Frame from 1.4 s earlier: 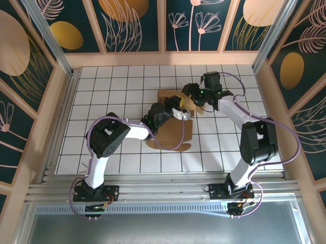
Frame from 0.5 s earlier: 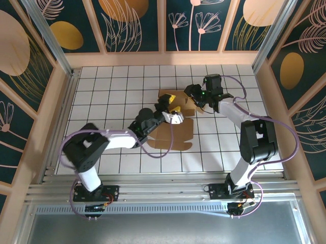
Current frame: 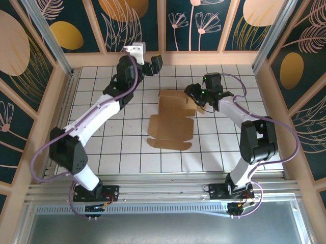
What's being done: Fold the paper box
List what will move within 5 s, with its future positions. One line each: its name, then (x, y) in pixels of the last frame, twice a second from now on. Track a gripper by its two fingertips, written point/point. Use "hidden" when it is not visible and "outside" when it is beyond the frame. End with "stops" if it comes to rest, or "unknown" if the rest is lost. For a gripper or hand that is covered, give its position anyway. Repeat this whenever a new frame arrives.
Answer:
brown cardboard box: (174, 120) (174, 120) (174, 120) (175, 120) (176, 118) (176, 117) (176, 116) (174, 115) (172, 114) (176, 114) (176, 113)
robot's left gripper: (142, 55)/(158, 55) (152, 89)/(166, 86) (154, 95)/(166, 92) (157, 95)/(167, 92) stops
robot's right gripper: (185, 92)/(190, 97) (191, 87)/(197, 92) (194, 118)/(200, 123) (192, 113)/(197, 117) (192, 107)/(197, 111) (191, 107)/(196, 111) (188, 107)/(192, 110) (183, 105)/(188, 106) (176, 103)/(182, 103) (174, 106)/(180, 105) (199, 94)/(210, 94)

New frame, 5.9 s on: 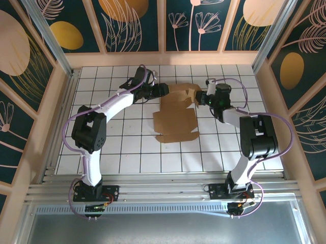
brown cardboard box: (177, 112) (176, 111) (173, 111) (172, 110) (171, 109) stops
robot's left gripper: (159, 94)/(167, 91) (159, 93)/(167, 90) (158, 94)/(167, 90) (158, 94)/(167, 91) (158, 94)/(167, 91) (152, 91)/(166, 88) (151, 71)/(165, 71) (147, 87)/(161, 88) (171, 116)/(179, 119) (185, 114)/(188, 114) (185, 122)/(186, 122)
robot's right gripper: (196, 93)/(198, 93) (189, 94)/(190, 94) (183, 102)/(189, 102) (183, 108)/(190, 106) (184, 107)/(189, 105) (190, 108)/(198, 107) (194, 104)/(203, 106) (195, 107)/(204, 110) (193, 97)/(200, 97) (194, 97)/(199, 97) (193, 97)/(196, 97)

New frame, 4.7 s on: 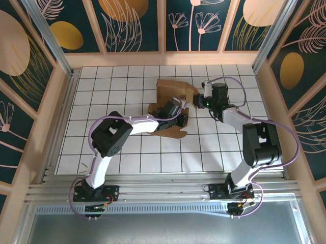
robot's left gripper: (185, 118)/(187, 118) (185, 122)/(185, 122) (185, 122)/(186, 122) (181, 123)/(186, 123) (149, 69)/(157, 67) (158, 82)/(165, 79) stops
robot's right gripper: (194, 98)/(198, 97) (193, 96)/(195, 96) (189, 98)/(192, 100) (189, 100)/(192, 101) (188, 100)/(191, 100) (188, 100)/(191, 101) (182, 100)/(187, 101) (180, 99)/(190, 98) (201, 93)/(211, 92) (187, 103)/(196, 96) (182, 97)/(190, 91)

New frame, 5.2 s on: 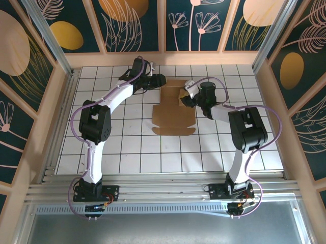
brown cardboard box: (174, 108) (176, 106) (178, 105) (177, 106) (176, 107) (179, 108) (195, 108) (204, 105) (194, 105) stops
robot's left gripper: (159, 84)/(165, 82) (159, 84)/(165, 81) (157, 84)/(164, 82) (155, 66)/(161, 64) (163, 84)/(167, 82) (158, 80)/(164, 77) (121, 65)/(130, 64) (125, 83)/(133, 80) (129, 88)/(137, 85) (136, 95)/(142, 93) (152, 111)/(159, 111)
robot's right gripper: (182, 96)/(189, 90) (184, 90)/(188, 87) (186, 86)/(186, 86) (179, 88)/(179, 88) (173, 88)/(174, 87) (173, 90)/(173, 89) (186, 87)/(186, 87) (174, 115)/(174, 115) (173, 118)/(169, 112) (171, 96)/(180, 89) (195, 129)/(203, 136)

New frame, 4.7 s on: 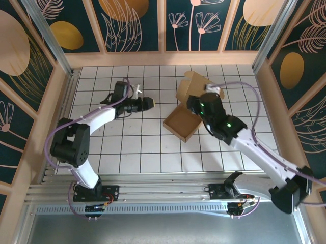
brown cardboard box: (193, 106) (193, 106) (177, 99) (162, 102) (162, 102) (162, 102) (162, 102) (161, 103) (161, 104) (162, 103) (167, 103)
robot's left gripper: (147, 105)/(154, 104) (148, 111)/(157, 111) (141, 110)/(152, 110) (134, 109)/(145, 108) (131, 103)/(143, 103) (134, 89)/(146, 90) (140, 90)/(148, 92) (143, 92)/(148, 93) (141, 98)/(144, 99) (144, 100)/(144, 100) (150, 99)/(150, 99)
robot's right gripper: (191, 98)/(201, 100) (192, 129)/(200, 136) (185, 122)/(187, 123) (170, 117)/(178, 115) (170, 51)/(184, 44) (177, 90)/(189, 87) (179, 92)/(186, 90) (174, 95)/(180, 93) (177, 97)/(182, 96) (177, 100)/(182, 100) (182, 102)/(182, 102)

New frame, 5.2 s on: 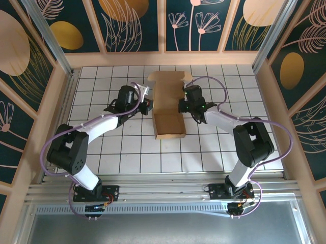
brown cardboard box: (169, 104) (170, 107) (169, 113) (167, 119) (166, 123) (164, 126) (164, 124) (164, 122) (165, 120) (165, 120) (162, 120)
robot's left gripper: (153, 102)/(153, 102) (156, 112)/(156, 112) (157, 116)/(158, 117) (151, 125)/(154, 126) (138, 119)/(145, 122) (126, 109)/(134, 110) (132, 133)/(142, 130) (144, 140)/(156, 136) (149, 139)/(153, 137) (150, 137)/(151, 137) (144, 132)/(154, 131)
robot's right gripper: (182, 103)/(182, 103) (182, 109)/(182, 109) (181, 111)/(182, 111) (180, 117)/(181, 117) (181, 120)/(184, 119) (177, 118)/(192, 113) (188, 109)/(203, 110) (181, 121)/(194, 122) stops

